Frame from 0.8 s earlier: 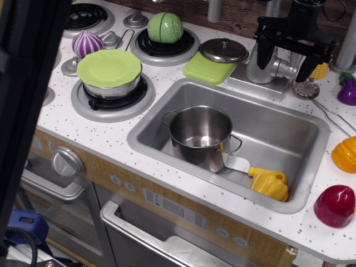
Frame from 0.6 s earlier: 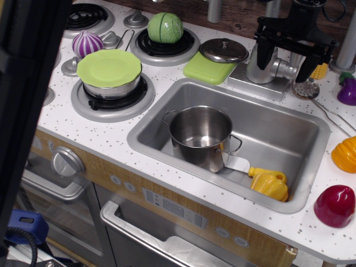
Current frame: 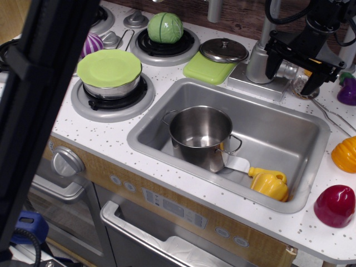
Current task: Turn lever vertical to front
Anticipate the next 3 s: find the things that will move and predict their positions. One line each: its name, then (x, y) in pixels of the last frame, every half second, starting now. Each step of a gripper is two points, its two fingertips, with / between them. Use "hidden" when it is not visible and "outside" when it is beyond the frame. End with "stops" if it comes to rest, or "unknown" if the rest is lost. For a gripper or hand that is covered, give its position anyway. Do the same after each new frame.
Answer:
gray faucet lever: (294, 57) (294, 57) (294, 57) (294, 57) (294, 58) (291, 66) (289, 73)
black robot gripper: (270, 78)/(304, 95) (275, 63)/(309, 79) (283, 47)/(313, 62) (292, 35)/(313, 46) (294, 40)/(309, 47) (287, 56)/(304, 61) (280, 73)/(298, 77)

